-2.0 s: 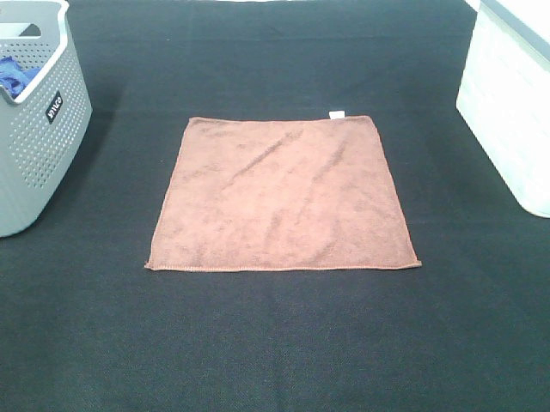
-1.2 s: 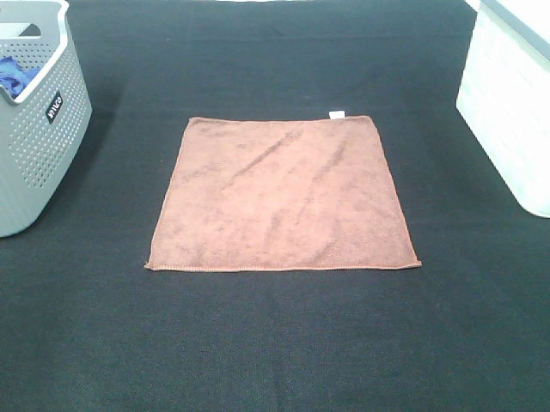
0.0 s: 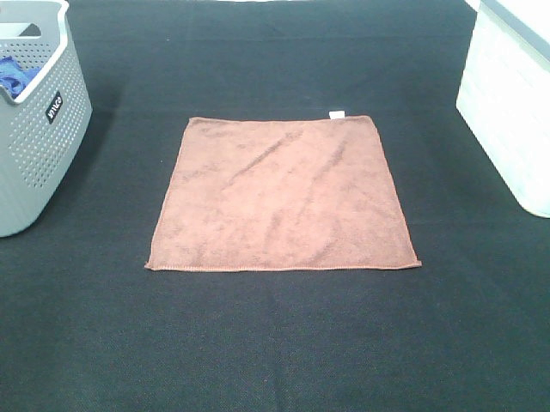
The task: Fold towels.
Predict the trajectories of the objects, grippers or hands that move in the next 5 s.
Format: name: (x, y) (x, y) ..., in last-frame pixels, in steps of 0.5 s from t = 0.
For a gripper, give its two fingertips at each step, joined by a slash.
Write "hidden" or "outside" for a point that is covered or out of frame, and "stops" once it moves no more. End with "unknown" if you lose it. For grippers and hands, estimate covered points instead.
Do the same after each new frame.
left gripper: outside outside outside outside outside outside (34, 194)/(31, 215) (120, 211)/(88, 237) (155, 220)/(125, 245) (173, 225)/(141, 250) (194, 230)/(160, 253)
right gripper: outside outside outside outside outside outside (510, 179)/(517, 194) (419, 200)/(474, 219) (409, 211)/(455, 234) (401, 215)/(445, 238) (391, 219)/(433, 242)

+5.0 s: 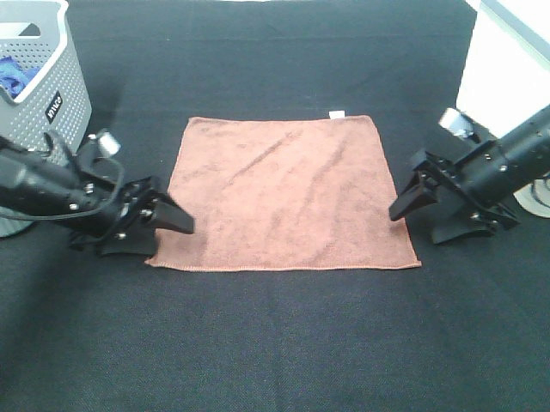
salmon-brown towel: (282, 197) (289, 197) (287, 203) (281, 226) (274, 199) (266, 169) stops
left gripper: (194, 230)/(160, 253) (203, 246)/(189, 255) (183, 265)/(179, 267) (161, 303)/(157, 306) (163, 234)/(158, 238) (165, 156)/(161, 159) (175, 143)/(171, 146) (194, 146)/(158, 154) (180, 163)/(137, 177) (195, 168)/(162, 181) (182, 170)/(178, 173)
right gripper: (391, 219)/(433, 242) (379, 233)/(404, 243) (394, 250)/(399, 252) (409, 262)/(415, 265) (402, 191)/(407, 193) (379, 131)/(385, 134) (367, 136)/(372, 139) (354, 137)/(387, 149) (370, 147)/(416, 160) stops

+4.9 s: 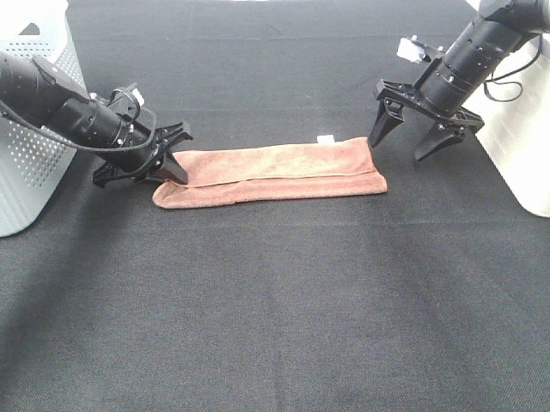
salmon-brown towel: (271, 173) (259, 162) (236, 153) (261, 162) (285, 172) (285, 172) (286, 172) stops
left gripper: (187, 180)/(182, 182) (173, 142)/(168, 146) (191, 88)/(185, 91) (265, 103)/(242, 116) (339, 118)/(300, 142) (268, 79)/(230, 104) (247, 72)/(211, 98) (233, 65)/(196, 88) (210, 49)/(169, 65) (166, 27)/(116, 30) (76, 24)/(5, 15)
right gripper: (370, 147)/(416, 160) (374, 148)/(418, 160) (374, 148)/(418, 160) (373, 147)/(417, 160) (371, 146)/(415, 160) (288, 122)/(327, 143) (283, 132)/(320, 154) (308, 131)/(349, 147) (344, 109)/(394, 111) (372, 87)/(433, 76) (409, 98)/(480, 79)

